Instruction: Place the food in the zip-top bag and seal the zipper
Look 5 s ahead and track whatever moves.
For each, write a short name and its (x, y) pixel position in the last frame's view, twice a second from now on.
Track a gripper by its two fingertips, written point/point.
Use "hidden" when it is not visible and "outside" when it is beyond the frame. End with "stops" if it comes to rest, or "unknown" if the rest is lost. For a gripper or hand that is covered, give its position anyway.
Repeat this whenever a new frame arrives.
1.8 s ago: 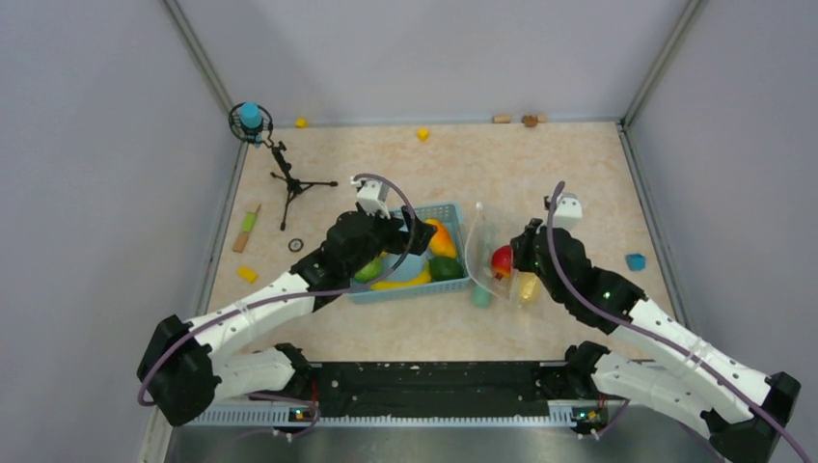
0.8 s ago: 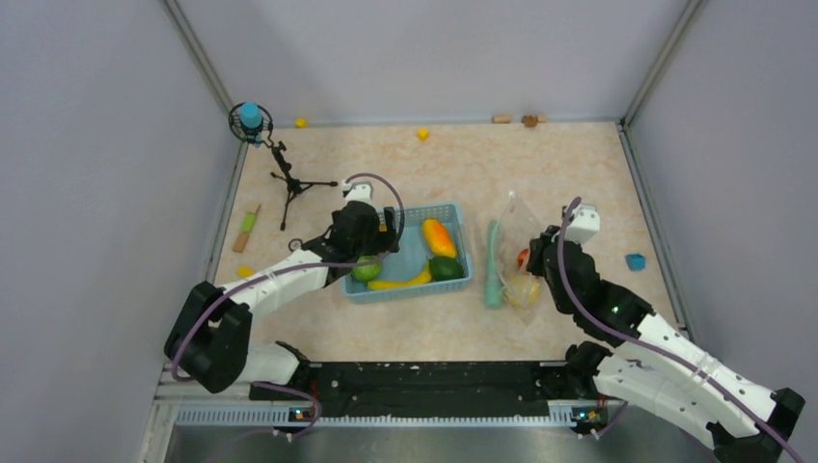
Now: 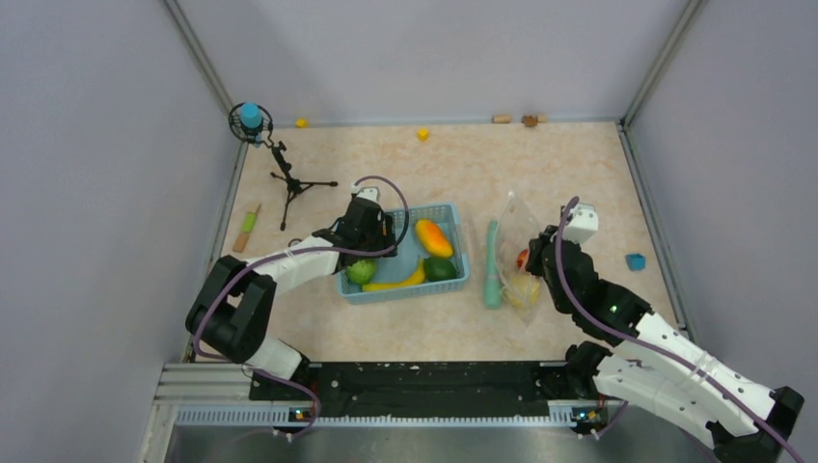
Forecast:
golden yellow oval fruit: (383, 230) (398, 218) (451, 222) (501, 235) (509, 255) (509, 263) stops
robot's left gripper: (370, 247)/(395, 246) (382, 241)/(404, 241) (434, 225)/(449, 237) (491, 234)/(503, 251) (490, 240)/(507, 260) (488, 243)/(507, 266) (456, 237)/(480, 258) (407, 231)/(436, 223) (412, 247)/(436, 232) (422, 240)/(441, 227) (423, 232)/(436, 224)

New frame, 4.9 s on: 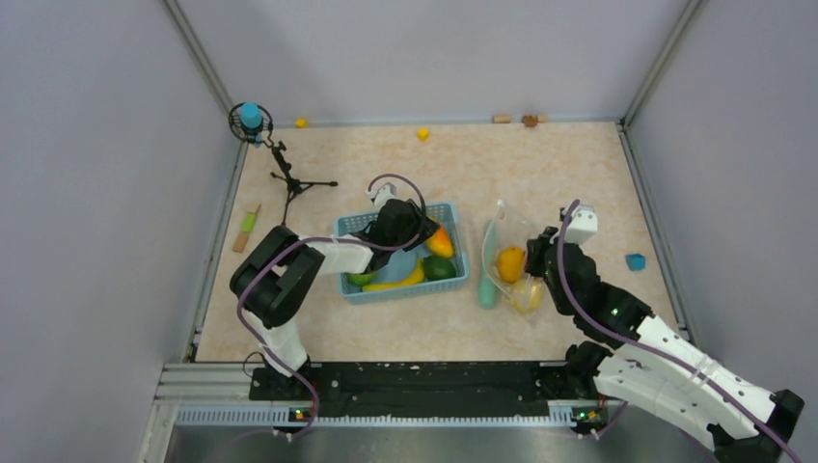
golden yellow oval fruit: (510, 265) (510, 265) (509, 265) (509, 266) (509, 266) (510, 267) (511, 267) (511, 267) (513, 260) (521, 257) (527, 263)
orange mango: (437, 238) (432, 226) (448, 232) (466, 237) (487, 245) (500, 258) (504, 267) (502, 269) (503, 262) (511, 259) (516, 265)
yellow lemon: (528, 295) (528, 295) (528, 295) (528, 295) (528, 295) (529, 295) (530, 295) (530, 295) (533, 291) (540, 292) (544, 299)
robot's left gripper: (423, 233)/(436, 224) (415, 219)/(430, 213) (436, 213)/(450, 218) (456, 222)/(468, 233) (483, 222)/(495, 233) (495, 241)/(507, 252) (491, 240)/(513, 259) (465, 221)/(494, 236) (405, 207)/(442, 211) (403, 225)/(436, 228) (414, 254)/(446, 257)
robot's right gripper: (530, 240)/(530, 240) (531, 239)/(531, 239) (529, 240)/(529, 240) (527, 241)/(527, 241) (526, 241)/(526, 241) (526, 241)/(526, 241) (526, 241)/(526, 241) (527, 241)/(527, 241) (529, 238)/(529, 238) (553, 230)/(553, 230) (546, 237)/(546, 237)

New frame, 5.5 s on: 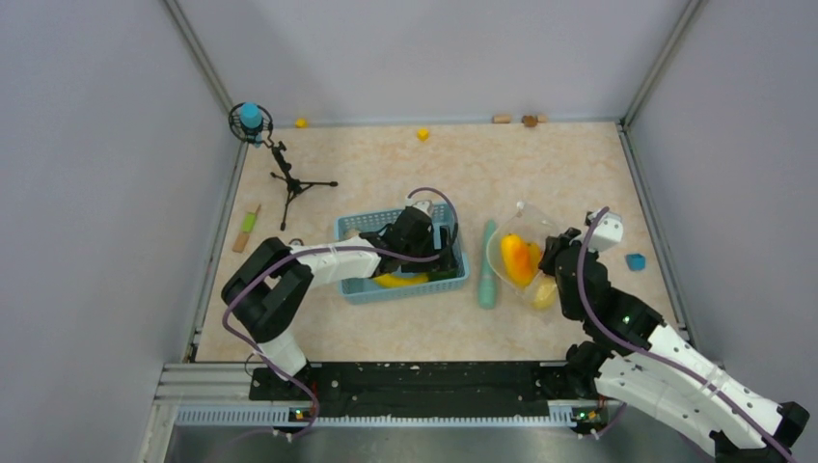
clear zip-top bag: (524, 257) (524, 257) (523, 257) (522, 258) (519, 260) (515, 262) (510, 270) (507, 271) (509, 269) (511, 268) (518, 267)
golden yellow oval fruit: (528, 258) (527, 258) (526, 259) (524, 261) (520, 263) (515, 265) (515, 269) (510, 271) (508, 270) (507, 270) hidden
orange mango: (516, 260) (515, 261) (515, 261) (513, 263) (510, 266) (508, 269) (505, 270) (500, 271) (491, 270) (492, 270) (510, 271)
dark green avocado: (441, 267) (441, 266) (439, 258) (452, 253) (476, 256) (496, 258) (497, 276) (498, 291) (498, 292) (501, 292) (517, 295)
yellow banana: (397, 280) (405, 263) stops
red apple: hidden (538, 255) (537, 255) (535, 256) (531, 257) (528, 259) (529, 274) (523, 272) (520, 270) (520, 269) (515, 263)
yellow lemon: (544, 294) (546, 293) (546, 293) (545, 294) (540, 295) (533, 295) (528, 302) (531, 301) (532, 301) (532, 301) hidden
robot's left gripper: (427, 266)/(456, 265) (431, 263)/(453, 262) (424, 247)/(447, 246) (443, 233)/(462, 241) (471, 240)/(484, 255) (496, 237)/(512, 252) (496, 230)/(522, 250) (486, 232)/(512, 257) (457, 251)/(484, 265) (468, 271)/(468, 271) (493, 271)/(493, 271)
robot's right gripper: (550, 236)/(550, 236) (550, 236)/(550, 236) (548, 237)/(548, 237) (546, 237)/(546, 237) (541, 239)/(541, 239) (533, 241)/(533, 241) (521, 246)/(521, 246) (521, 246)/(521, 246) (522, 247)/(522, 247) (522, 247)/(522, 247) (536, 246)/(536, 246)

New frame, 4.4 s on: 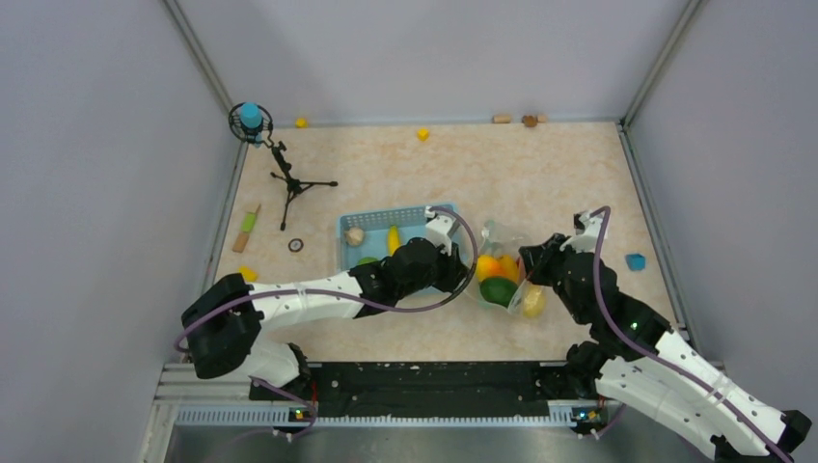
clear zip-top bag: (510, 269) (517, 267) (528, 263) (530, 260) (527, 260) stops
golden yellow oval fruit: (507, 270) hidden (523, 258) (520, 262) (518, 266) (519, 267) (519, 267) (520, 268) stops
orange mango: (489, 270) (508, 271) (532, 271) (538, 274) (533, 277) (533, 279) stops
dark green avocado: (498, 292) (515, 294) (536, 270) (542, 249) (537, 246) (534, 244) stops
yellow banana: (403, 260) (403, 260) (403, 260) (403, 261) (403, 261) (403, 261) (403, 261) (403, 261) (404, 260) (406, 255) (430, 236)
teal cylindrical stick: (483, 263) (482, 263) (473, 263) stops
robot's left gripper: (466, 268)/(469, 270) (489, 275)/(489, 275) (511, 227)/(511, 227) (503, 231)/(503, 231) (483, 226)/(506, 244) (399, 220)/(435, 224) (369, 248)/(402, 238) (386, 256)/(412, 248) (392, 264)/(409, 258) (398, 259)/(410, 255) (406, 218)/(418, 215)
robot's right gripper: (522, 247)/(522, 247) (534, 246)/(534, 246) (559, 253)/(559, 253) (563, 246)/(563, 246) (551, 245)/(551, 245) stops

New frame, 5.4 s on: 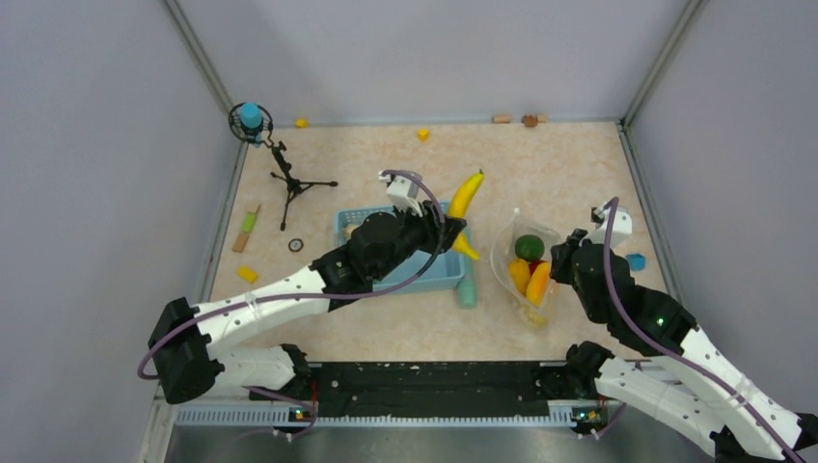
yellow banana: (460, 214) (495, 220) (519, 238) (519, 256) (513, 276) stops
robot's left gripper: (451, 216)/(463, 219) (489, 221)/(502, 226) (506, 235)/(519, 242) (508, 244)/(526, 255) (495, 240)/(525, 258) (414, 223)/(453, 224) (356, 226)/(391, 215) (349, 236)/(379, 221) (345, 234)/(372, 219) (357, 232)/(379, 220) (362, 231)/(378, 223)

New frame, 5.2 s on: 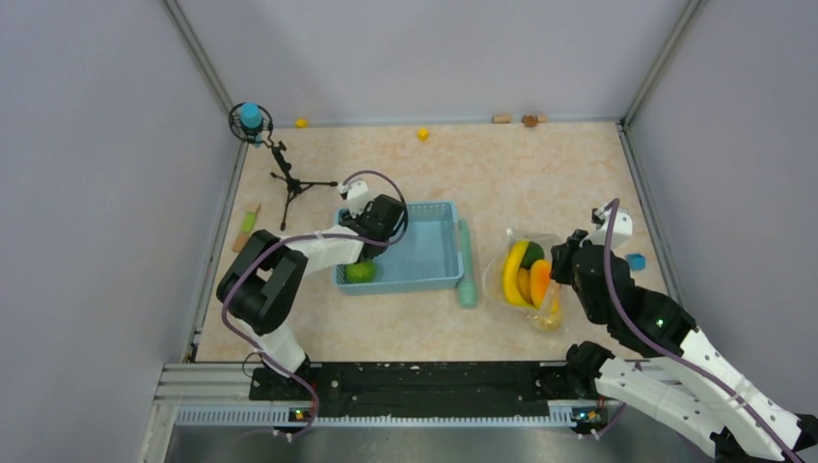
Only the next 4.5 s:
beige garlic bulb: hidden hidden (486, 256) (508, 263) hidden (527, 299) stops
robot's left gripper: (364, 232)/(379, 225) (401, 210)/(417, 207) (485, 247)/(493, 262) (507, 255)/(516, 271) (514, 250)/(530, 279) (409, 237)/(447, 242) (344, 253)/(381, 245) (346, 263)/(381, 256) (348, 272)/(381, 266) (358, 271)/(385, 266)

